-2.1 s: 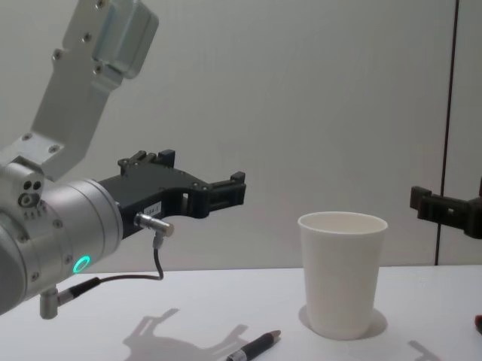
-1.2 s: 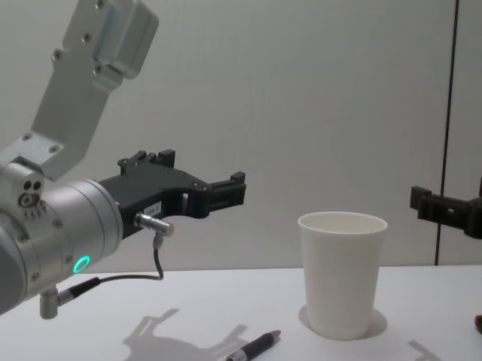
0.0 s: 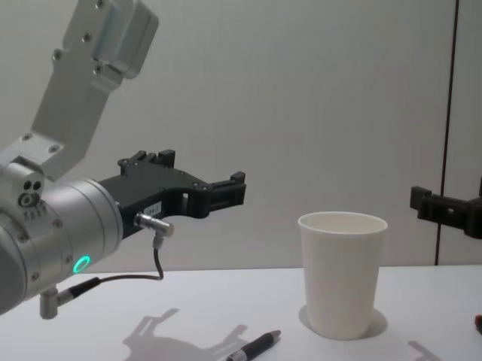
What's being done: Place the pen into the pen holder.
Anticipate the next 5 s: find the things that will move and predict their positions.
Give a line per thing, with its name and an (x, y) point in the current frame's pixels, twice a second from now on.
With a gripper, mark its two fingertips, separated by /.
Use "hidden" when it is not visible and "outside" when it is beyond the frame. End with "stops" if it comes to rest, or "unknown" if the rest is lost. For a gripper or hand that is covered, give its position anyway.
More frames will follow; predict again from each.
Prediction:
right gripper: (416, 198)/(480, 187) (417, 201)/(480, 190) (418, 204)/(480, 193) (419, 221)/(480, 211) (429, 246)/(480, 234) (447, 264)/(480, 250) (467, 280)/(480, 264) (456, 297)/(480, 281) (445, 315)/(480, 298) (435, 329)/(480, 311) (430, 330)/(480, 312)

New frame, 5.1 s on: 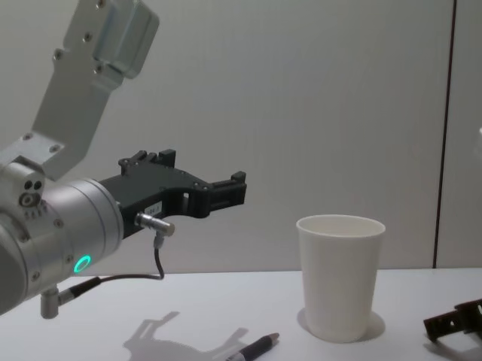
white paper cup: (340, 276) (340, 276) (340, 276) (342, 278) (344, 279) (346, 280) stops
black pen with silver tip: (245, 355) (245, 355) (245, 355) (247, 357) (250, 357) (251, 358) stops
right gripper: (429, 330)/(480, 312) (429, 331)/(480, 313) (429, 332)/(480, 313) (432, 333)/(480, 315) (434, 335)/(480, 317) (436, 336)/(480, 318) (437, 336)/(480, 319) (439, 336)/(480, 320) (442, 335)/(480, 321) (445, 335)/(480, 322) (449, 334)/(477, 324)

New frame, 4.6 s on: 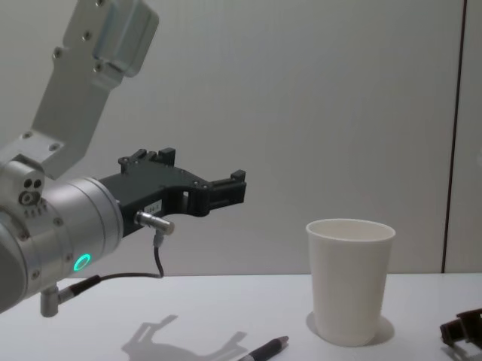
black marker with red ends: (479, 342) (479, 342) (479, 342) (479, 342) (479, 340) (479, 298) (479, 215) hidden hidden hidden (436, 82)
white paper cup: (349, 281) (349, 280) (349, 279) (347, 278) (345, 276) (337, 271) (338, 271) (343, 273) stops
black pen with silver tip: (255, 358) (255, 357) (254, 356) (252, 356) (249, 355) (241, 351) (242, 352) (247, 353) stops
right gripper: (446, 335)/(480, 323) (450, 334)/(476, 325) (454, 333)/(471, 326) (456, 332)/(468, 326) (456, 329)/(468, 323) (455, 286)/(467, 281) (458, 202)/(470, 197) (467, 102)/(480, 99) outside outside (393, 26)/(411, 25)

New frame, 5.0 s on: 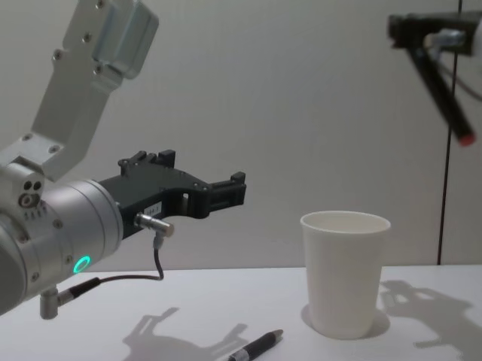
black marker with red ends: (436, 82) (370, 109) (343, 127) (334, 156) (330, 179) (327, 196) (328, 208) (329, 219) (328, 230) (326, 245) (326, 251)
white paper cup: (344, 273) (344, 273) (344, 273) (344, 273) (344, 273) (345, 274) (345, 276) (343, 277) (341, 276) (336, 274) (334, 273)
right gripper: (393, 26)/(411, 25) (328, 56)/(346, 54) (301, 77)/(319, 74) (293, 105)/(311, 103) (288, 128)/(306, 125) (285, 145)/(302, 142) (285, 158)/(303, 155) (288, 165)/(306, 161) (289, 169)/(310, 165) (277, 172)/(320, 164) (271, 170)/(332, 158)

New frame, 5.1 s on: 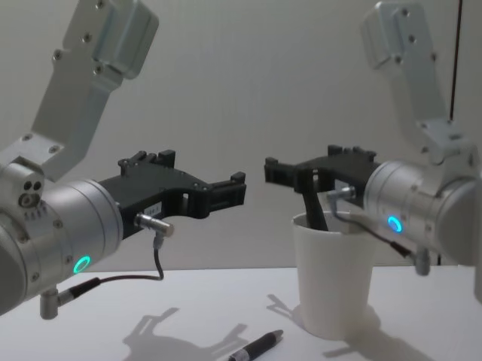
left gripper: (169, 160)/(240, 186) (169, 160)/(240, 186) (169, 160)/(240, 186) (169, 160)/(240, 186) (169, 160)/(240, 186) (169, 160)/(240, 186) (169, 160)/(240, 186) (169, 160)/(240, 186) (169, 160)/(240, 186) (174, 168)/(245, 192) (188, 202)/(258, 223)
right gripper: (270, 169)/(334, 156) (340, 114)/(405, 99) (396, 76)/(463, 57) (375, 77)/(440, 57) (405, 60)/(465, 42) (440, 50)/(480, 35) (448, 80)/(480, 66) (423, 157)/(480, 145) (416, 198)/(480, 187) stops

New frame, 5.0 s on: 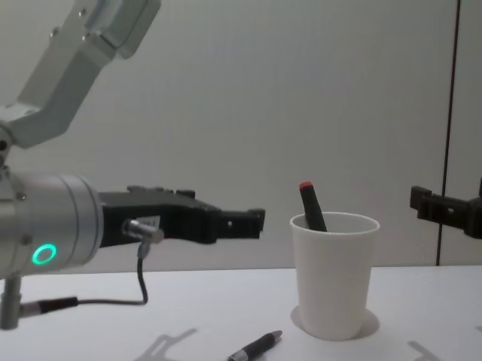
left gripper: (188, 202)/(258, 223) (186, 241)/(259, 264) (185, 280)/(260, 305) (179, 315)/(255, 343) (168, 339)/(243, 359) (163, 354)/(238, 359) (163, 359)/(239, 359) (165, 359)/(240, 359) (171, 359)/(235, 359) (190, 359)/(218, 359) (198, 359)/(209, 359)

